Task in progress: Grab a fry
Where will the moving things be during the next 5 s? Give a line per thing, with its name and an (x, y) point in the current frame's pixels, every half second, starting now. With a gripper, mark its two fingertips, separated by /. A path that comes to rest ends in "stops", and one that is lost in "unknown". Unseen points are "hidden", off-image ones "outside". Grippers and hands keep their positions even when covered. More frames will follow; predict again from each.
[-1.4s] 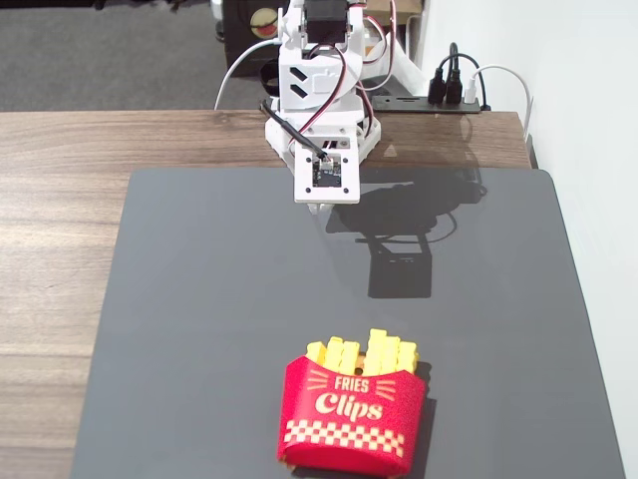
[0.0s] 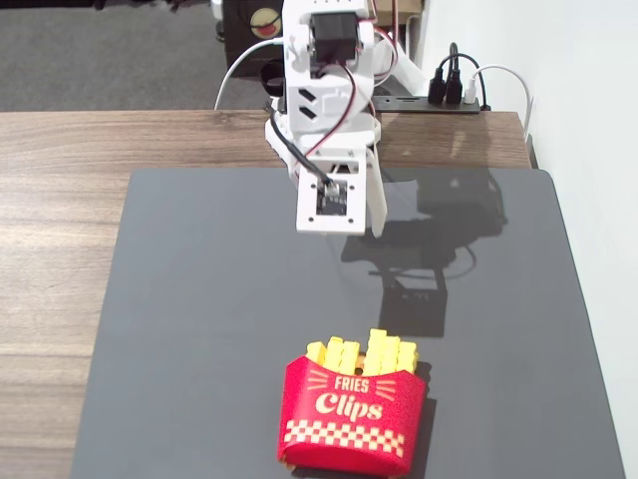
gripper: (326, 236)/(362, 238) (354, 283)/(392, 286) (364, 325)/(403, 328) (362, 337)/(401, 341) (355, 350)/(387, 353) (358, 351)/(378, 353) (360, 340)/(380, 342) (362, 317)/(380, 319) (345, 298)/(351, 299) (345, 298)/(370, 299) (340, 313)/(381, 317)

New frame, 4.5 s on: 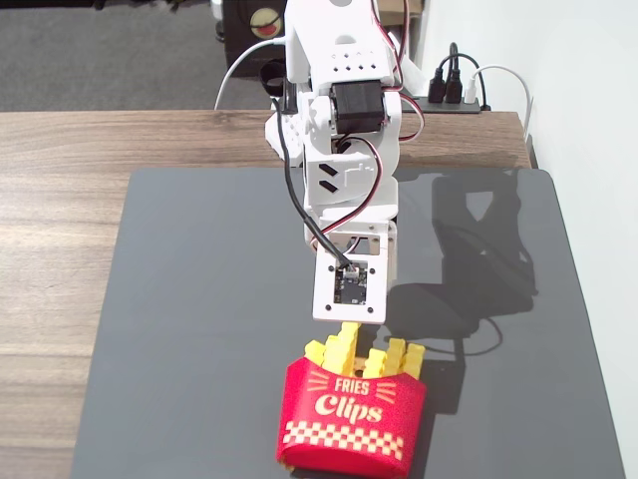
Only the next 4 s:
yellow crinkle fry clip: (338, 377) (338, 377) (338, 377) (338, 377) (339, 360) (342, 314) (330, 253) (315, 221) (311, 221)
gripper: (345, 298)/(370, 299) (340, 313)/(381, 317) (341, 326)/(369, 329) (343, 328)/(352, 329) (349, 313)/(358, 314) (346, 267)/(354, 268) (341, 212)/(349, 212) (312, 180)/(320, 181) (312, 192)/(321, 192)

